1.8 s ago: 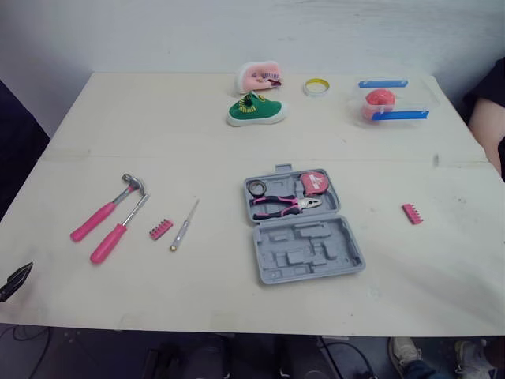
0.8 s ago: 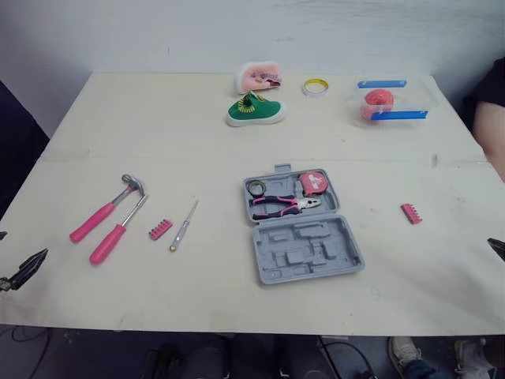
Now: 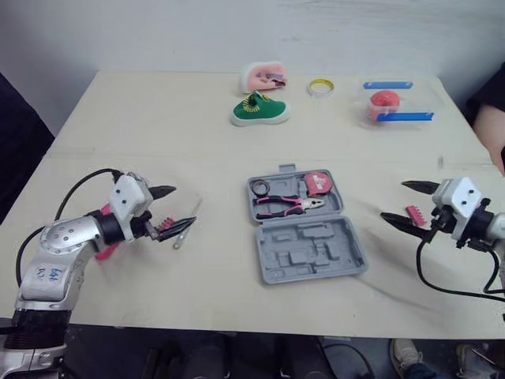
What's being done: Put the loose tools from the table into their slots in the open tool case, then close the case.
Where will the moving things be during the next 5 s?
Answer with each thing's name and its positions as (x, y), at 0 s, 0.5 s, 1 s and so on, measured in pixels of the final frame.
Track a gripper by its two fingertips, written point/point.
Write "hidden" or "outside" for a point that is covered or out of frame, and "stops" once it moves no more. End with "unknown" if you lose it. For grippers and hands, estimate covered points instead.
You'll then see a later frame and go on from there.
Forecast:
grey tool case: (305, 227) (306, 227) (307, 227) (304, 226) (281, 235) (278, 240) (275, 244) stops
left gripper: (177, 188)/(196, 217) (213, 206)/(224, 223) (250, 225)/(252, 228) (260, 221)/(260, 223) (239, 225)/(239, 228) (173, 227)/(181, 234) (107, 230)/(122, 240) (67, 231)/(87, 244) (3, 236)/(43, 251) (80, 229)/(109, 252) (145, 224)/(166, 251)
right gripper: (401, 183)/(380, 214) (378, 196)/(367, 213) (356, 209)/(354, 212) (339, 212)/(338, 215) (322, 228)/(322, 231) (367, 231)/(360, 241) (411, 234)/(398, 251) (471, 241)/(451, 264) (487, 230)/(458, 258) (419, 203)/(392, 239) (375, 196)/(353, 236)

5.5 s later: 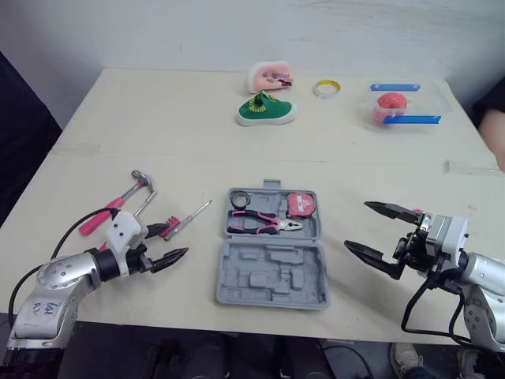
clear tester screwdriver: (188, 221) (187, 221) (188, 222) (191, 223) (197, 220) (197, 220) (196, 219) (223, 221) (255, 236) (267, 244) (267, 247)
pink bit holder: (168, 227) (168, 227) (167, 226) (166, 223) (170, 217) (172, 217) (172, 217) (170, 217) (171, 217) hidden hidden
left gripper: (170, 226)/(189, 249) (177, 218)/(196, 239) (181, 220)/(199, 240) (183, 221)/(202, 241) (186, 216)/(207, 235) (189, 216)/(202, 225) (195, 220)/(199, 224) (219, 218)/(221, 227) (249, 234)/(251, 240) (260, 244)/(262, 248) (261, 246)/(263, 249)
right gripper: (364, 203)/(344, 242) (362, 206)/(342, 245) (361, 210)/(341, 248) (359, 211)/(339, 249) (357, 212)/(335, 249) (337, 217)/(322, 261) (345, 232)/(331, 272) (373, 242)/(358, 284) (367, 241)/(353, 283) (358, 232)/(343, 276) (352, 224)/(336, 267)

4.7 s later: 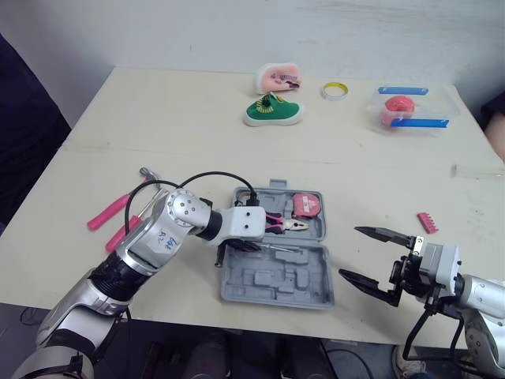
left gripper: (260, 246)/(261, 249) (263, 246)/(264, 249) (283, 216)/(277, 249) (279, 223)/(277, 228) (271, 243)/(270, 247) (276, 239)/(273, 243) (280, 234)/(277, 239) (226, 204)/(232, 214) (76, 211)/(99, 231) (13, 237)/(41, 254) (45, 220)/(72, 238)
right gripper: (353, 227)/(339, 271) (350, 222)/(334, 265) (348, 222)/(332, 264) (348, 222)/(332, 263) (350, 222)/(334, 264) (352, 224)/(336, 266) (354, 227)/(339, 268) (391, 226)/(371, 265) (471, 238)/(445, 271) (489, 245)/(465, 277) (448, 221)/(422, 258)

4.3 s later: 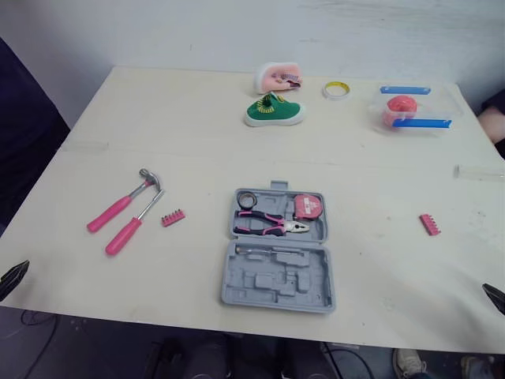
pink-handled hammer: (125, 201) (122, 202) (118, 203) (116, 203) (122, 200) (118, 201) (174, 193) (245, 224) (282, 256) (284, 262) (284, 262)
left gripper: (0, 243)/(29, 261) (32, 227)/(60, 244) (64, 210)/(90, 228) (93, 198)/(117, 215) (109, 200)/(127, 213) (113, 202)/(122, 209) (162, 193)/(168, 205) (229, 219)/(231, 234) (264, 249)/(266, 261) (267, 255)/(270, 266) (273, 255)/(275, 265)
right gripper: (503, 254)/(482, 285) (464, 231)/(439, 266) (423, 207)/(396, 247) (386, 191)/(358, 234) (361, 201)/(338, 246) (359, 199)/(336, 245) (356, 211)/(338, 257) (369, 231)/(354, 276) (377, 239)/(360, 283) (374, 231)/(355, 276) (373, 228)/(354, 272)

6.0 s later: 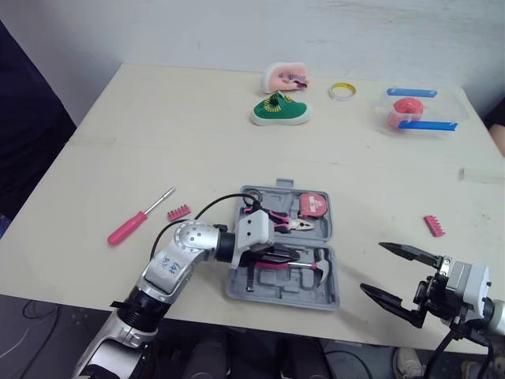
clear tester screwdriver: (274, 248) (273, 248) (275, 250) (276, 252) (276, 254) (275, 255) (272, 253) (269, 252) (267, 251) stops
pink bit holder: (179, 212) (180, 213) (183, 215) hidden hidden hidden hidden (172, 218) (171, 218) stops
left gripper: (299, 253)/(299, 258) (293, 259)/(292, 262) (292, 262)/(291, 266) (290, 256)/(289, 261) (283, 244)/(282, 249) (256, 235)/(258, 241) (150, 237)/(165, 248) (43, 239)/(73, 255) (31, 234)/(64, 253) (84, 224)/(109, 246) (136, 215)/(155, 240)
right gripper: (379, 243)/(360, 285) (385, 259)/(368, 300) (388, 262)/(371, 302) (390, 256)/(371, 297) (392, 248)/(371, 289) (402, 244)/(381, 284) (445, 257)/(428, 293) (488, 270)/(475, 302) (482, 264)/(468, 297) (444, 247)/(424, 282) (406, 229)/(380, 267)

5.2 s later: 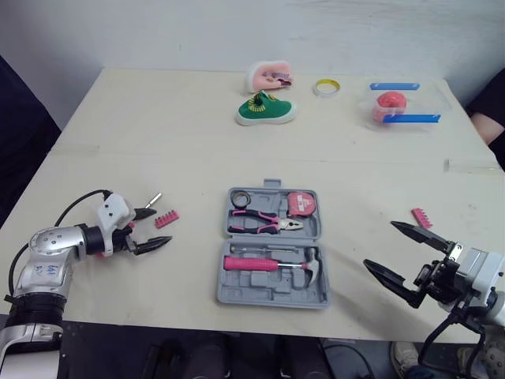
grey tool case: (274, 247) (274, 247) (275, 247) (275, 247) (279, 247) stops
clear tester screwdriver: (263, 249) (263, 249) (264, 249) (265, 249) (268, 249) stops
pink-handled hammer: (275, 265) (275, 265) (276, 265) (277, 265) (279, 265) (279, 265) (282, 264) stops
pink bit holder: (166, 219) (168, 219) (182, 224) (215, 235) (233, 268) (239, 274) (244, 274) stops
left gripper: (157, 212)/(173, 237) (163, 215)/(172, 230) (181, 219)/(184, 231) (215, 227)/(215, 243) (234, 259)/(231, 275) (238, 266)/(237, 281) (251, 257)/(248, 287) (262, 248)/(257, 290) (256, 255)/(253, 283) (251, 263)/(248, 276) (248, 268)/(245, 272)
right gripper: (391, 222)/(363, 261) (378, 219)/(353, 260) (367, 223)/(346, 266) (361, 235)/(345, 283) (352, 241)/(340, 291) (349, 243)/(336, 293) (346, 242)/(333, 291) (343, 240)/(331, 288) stops

